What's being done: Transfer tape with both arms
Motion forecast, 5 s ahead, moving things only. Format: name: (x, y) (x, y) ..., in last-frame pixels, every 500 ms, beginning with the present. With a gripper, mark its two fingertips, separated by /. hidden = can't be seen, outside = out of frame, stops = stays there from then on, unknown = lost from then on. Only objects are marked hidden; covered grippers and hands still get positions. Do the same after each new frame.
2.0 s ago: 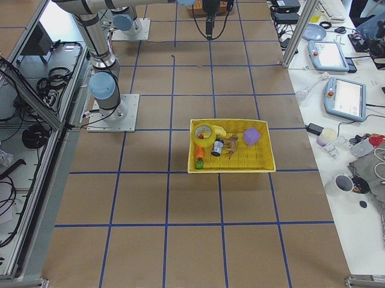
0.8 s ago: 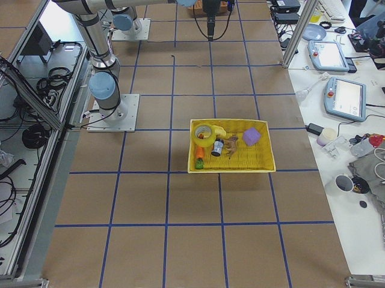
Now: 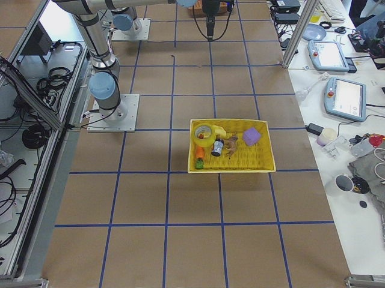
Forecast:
robot's right gripper: (211, 30)/(210, 41) (210, 30)/(210, 41) (210, 30)/(210, 42) (210, 30)/(210, 42) (210, 31)/(210, 42) (210, 31)/(210, 42) (211, 31)/(211, 42) (215, 42)/(217, 53) (219, 75)/(224, 88) (218, 113)/(224, 129) (212, 127)/(219, 143)

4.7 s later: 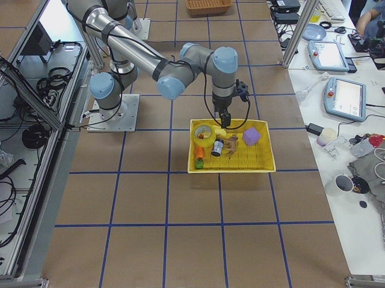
yellow tape roll: (204, 135) (204, 135) (204, 135) (206, 133) (217, 120) (229, 106) (234, 83) (234, 67) (230, 63) stops
robot's right gripper: (218, 121)/(224, 136) (210, 129)/(216, 143) (210, 134)/(214, 146) (212, 139)/(213, 143) (215, 139)/(217, 142) (232, 119)/(234, 123) (239, 86)/(240, 88) (239, 69)/(239, 71) (231, 64)/(232, 66) (229, 65)/(230, 69) (232, 53)/(235, 62)

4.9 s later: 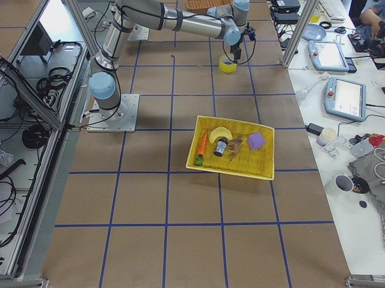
yellow tape roll: (228, 64) (228, 64) (228, 64) (228, 64) (228, 64) (228, 63) (229, 63) (229, 62) (230, 48) (232, 28) hidden
robot's left gripper: outside outside (229, 4)/(231, 11) (233, 30)/(235, 38) (230, 42)/(231, 50) (230, 47)/(231, 54) (229, 50)/(230, 57) (229, 54)/(229, 56) (231, 47)/(231, 49) (233, 24)/(233, 26) (227, 1)/(227, 3)
robot's right gripper: (231, 55)/(234, 64) (233, 42)/(235, 52) (217, 37)/(218, 47) (216, 36)/(216, 46) (220, 36)/(220, 47) stops

